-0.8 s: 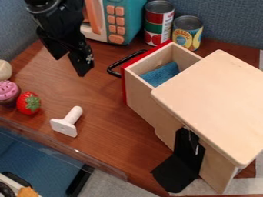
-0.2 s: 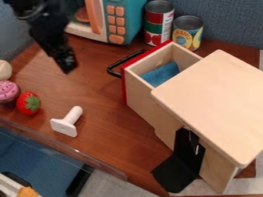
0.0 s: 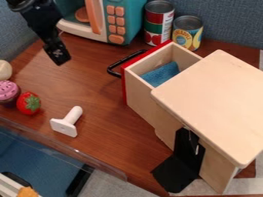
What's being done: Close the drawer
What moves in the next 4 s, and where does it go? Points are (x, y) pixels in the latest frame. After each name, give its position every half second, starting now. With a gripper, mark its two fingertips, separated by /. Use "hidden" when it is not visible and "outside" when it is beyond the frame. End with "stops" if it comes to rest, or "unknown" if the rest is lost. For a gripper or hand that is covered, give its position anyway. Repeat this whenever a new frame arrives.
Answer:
wooden drawer with red front and black handle: (162, 81) (162, 81) (162, 81) (162, 81) (164, 82) (181, 95) (194, 104) (197, 105) (197, 105)
black robot gripper: (61, 64)/(53, 42) (65, 59)/(72, 38) (84, 61)/(101, 42) (97, 63)/(115, 48) (106, 86)/(125, 70) (121, 97)/(141, 82) (133, 106)/(153, 90) (122, 98)/(140, 81) (80, 81)/(91, 60)

